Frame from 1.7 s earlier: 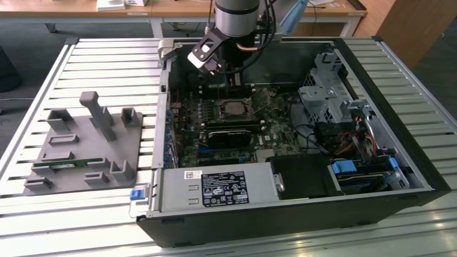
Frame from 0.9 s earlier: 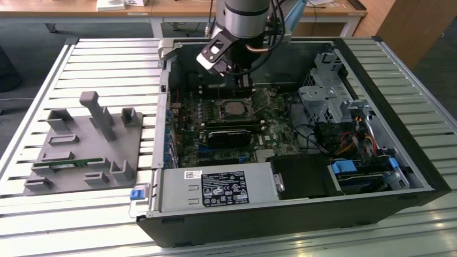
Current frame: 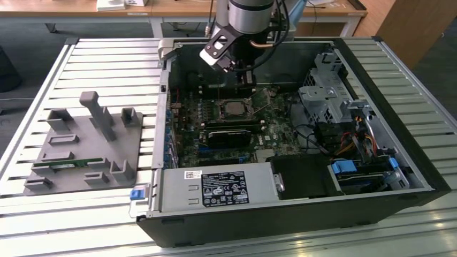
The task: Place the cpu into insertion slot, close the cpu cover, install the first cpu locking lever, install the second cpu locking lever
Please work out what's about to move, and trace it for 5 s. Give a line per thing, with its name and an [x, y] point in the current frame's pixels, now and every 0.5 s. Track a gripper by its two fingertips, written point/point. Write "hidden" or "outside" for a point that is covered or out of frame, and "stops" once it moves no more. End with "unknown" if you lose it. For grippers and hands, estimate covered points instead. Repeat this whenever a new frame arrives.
gripper: [240, 98]/[240, 97] [244, 97]/[244, 97] [246, 97]/[246, 97] [250, 97]/[250, 97] [253, 97]/[253, 97] [255, 97]/[255, 97] [257, 97]/[257, 97] [259, 97]/[259, 97] [261, 97]/[261, 97] stops

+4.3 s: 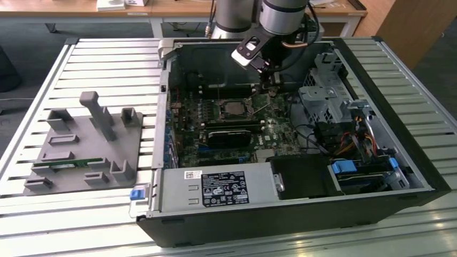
gripper: [262, 97]/[262, 97] [264, 97]/[263, 97] [265, 97]/[265, 97] [266, 97]/[266, 97] [268, 97]/[268, 97] [269, 97]/[269, 97] [272, 97]/[272, 97] [273, 97]/[273, 97] stops

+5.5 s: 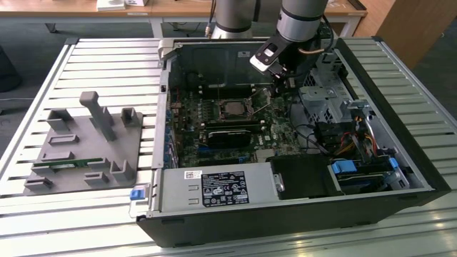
metal CPU socket cover: [260, 101] [260, 101] [259, 100] [258, 99] [257, 98] [255, 98] [253, 97] stops
gripper: [275, 100]/[275, 100] [274, 100]/[274, 100] [273, 100]/[273, 100] [271, 100]/[271, 100] [267, 101]/[267, 100] [263, 101]/[263, 101] [261, 101]/[261, 101] [259, 101]/[259, 101] stops

